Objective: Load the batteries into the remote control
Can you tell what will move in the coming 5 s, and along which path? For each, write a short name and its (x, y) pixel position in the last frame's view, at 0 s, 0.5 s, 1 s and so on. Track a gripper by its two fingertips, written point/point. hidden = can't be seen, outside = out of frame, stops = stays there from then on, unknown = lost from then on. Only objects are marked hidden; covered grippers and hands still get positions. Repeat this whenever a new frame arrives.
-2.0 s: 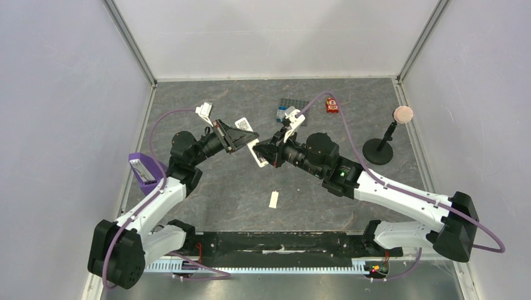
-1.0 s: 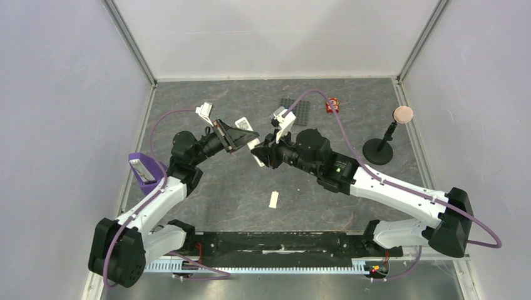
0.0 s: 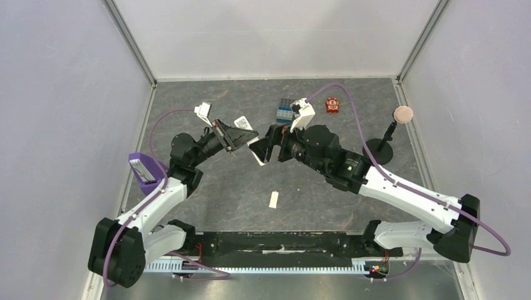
robot's right gripper: (251, 144)/(272, 138) (249, 145)/(265, 147) (251, 149)/(258, 152) (250, 151)/(261, 154) (252, 147)/(263, 150) (248, 148)/(258, 152) (247, 150)/(256, 154) (254, 141)/(262, 144) (252, 145)/(260, 148) stops

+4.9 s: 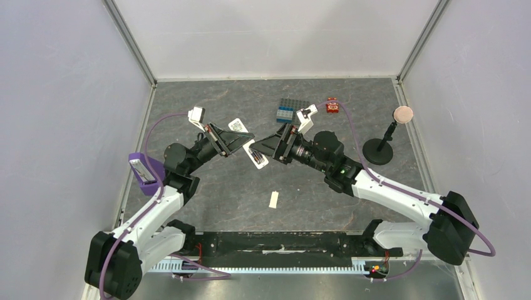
white remote control: (248, 143) (249, 144) (249, 144) (249, 145) (249, 145) (248, 145) (247, 148) (246, 152) (244, 157) (235, 167) (233, 168)
robot's left gripper: (253, 134)/(253, 134) (253, 134)/(253, 134) (254, 135)/(254, 135) (254, 136)/(253, 135) (253, 136)/(252, 134) (252, 135)/(252, 134) (253, 136)/(252, 135) (252, 137)/(252, 135) (248, 149)/(250, 148) (236, 158)/(239, 158) (235, 161)/(237, 160)
robot's right gripper: (251, 145)/(261, 150) (248, 145)/(258, 149) (249, 148)/(257, 151) (251, 149)/(256, 151) (251, 150)/(259, 153) (254, 153)/(260, 154) (254, 154)/(256, 154) (251, 154)/(260, 155) (270, 154)/(284, 154) (277, 195)/(287, 188) (276, 198)/(288, 189)

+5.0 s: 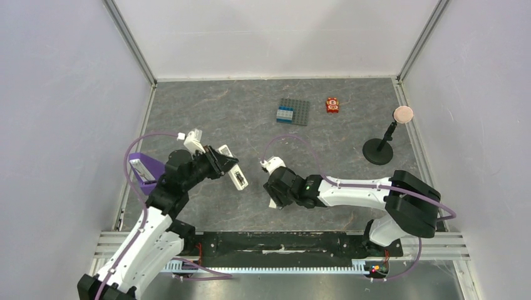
white remote control: (233, 167) (238, 173) (235, 168) (241, 169) (246, 169) (244, 171) (241, 169) (241, 174) stops
white battery cover: (274, 200) (274, 200) (274, 200) (274, 200) (274, 200) (274, 200) hidden hidden (268, 175) (265, 176) (262, 177)
robot's left gripper: (234, 160)/(237, 159) (239, 166)/(242, 165) (234, 162)/(236, 160) (243, 164)/(245, 162) (250, 165)/(252, 164) (243, 169)/(249, 163) (232, 166)/(241, 155) (224, 183)/(235, 171) (238, 171)/(251, 165) (257, 168)/(266, 167) (264, 170)/(265, 170)
robot's right gripper: (276, 199)/(288, 189) (270, 197)/(286, 192) (267, 201)/(281, 201) (270, 205)/(283, 206) (271, 204)/(279, 205) (273, 203)/(279, 204) (277, 197)/(283, 198) (277, 192)/(283, 193) (273, 183)/(278, 183) (267, 184)/(272, 182) (264, 185)/(269, 182)

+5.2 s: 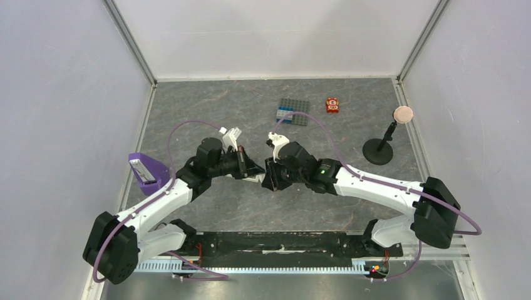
white battery cover: (261, 177) (260, 172) (259, 173) (259, 175) (259, 177) (259, 174) (261, 171) (261, 173) (253, 175) stops
robot's left gripper: (264, 170)/(264, 170) (258, 164)/(258, 164) (257, 163)/(257, 163) (256, 167)/(256, 167) (256, 171)/(256, 171) (257, 170)/(257, 170) (232, 169)/(243, 157) (226, 175)/(238, 166) (229, 176)/(240, 168) (230, 174)/(238, 168) (236, 174)/(244, 169)
robot's right gripper: (263, 183)/(268, 181) (268, 177)/(281, 160) (269, 197)/(273, 176) (264, 184)/(267, 174) (260, 181)/(262, 173) (258, 177)/(259, 177) (262, 165)/(262, 165) (260, 180)/(260, 180) (253, 178)/(254, 178) (256, 171)/(257, 171) (258, 173)/(259, 173)

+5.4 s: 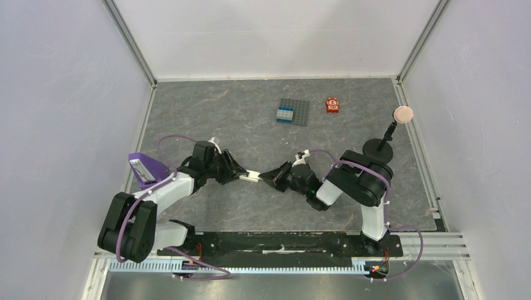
robot's left gripper: (239, 176)/(246, 171) (244, 178)/(248, 174) (245, 180)/(249, 176) (240, 179)/(245, 174) (221, 165)/(234, 159) (213, 168)/(228, 161) (211, 171)/(225, 165) (213, 172)/(226, 166) stops
robot's right gripper: (260, 175)/(260, 176) (259, 176)/(260, 177) (257, 176)/(259, 177) (254, 175)/(257, 178) (250, 172)/(255, 176) (249, 171)/(255, 174) (250, 169)/(254, 171) (250, 167)/(255, 168) (254, 166)/(258, 166) (251, 167)/(255, 166) (248, 167)/(252, 167)

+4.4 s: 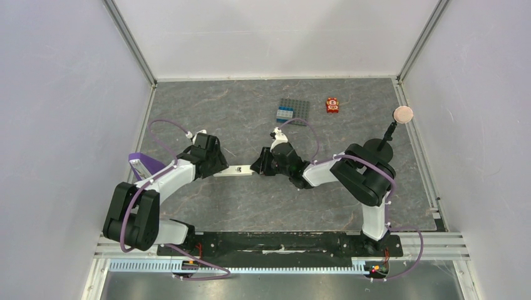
white remote control: (233, 171) (233, 171) (233, 171) (243, 174) (249, 174) (250, 174) stops
white battery cover: (246, 170) (245, 170) (244, 170) (254, 176) (260, 174) (261, 173) (261, 173) (261, 173) (261, 173) hidden hidden
robot's left gripper: (214, 172)/(226, 166) (215, 172)/(226, 167) (216, 172)/(226, 167) (229, 169)/(235, 166) (229, 172)/(237, 167) (229, 177)/(239, 172) (230, 178)/(240, 173) (232, 176)/(241, 172) (232, 171)/(242, 168) (222, 153)/(238, 147) (216, 155)/(232, 148)
robot's right gripper: (252, 167)/(257, 167) (248, 167)/(253, 167) (246, 166)/(251, 166) (238, 165)/(245, 165) (255, 160)/(269, 161) (262, 174)/(275, 172) (261, 173)/(270, 171) (260, 173)/(269, 171) (260, 175)/(278, 171) (263, 181)/(276, 166) (261, 177)/(266, 165)

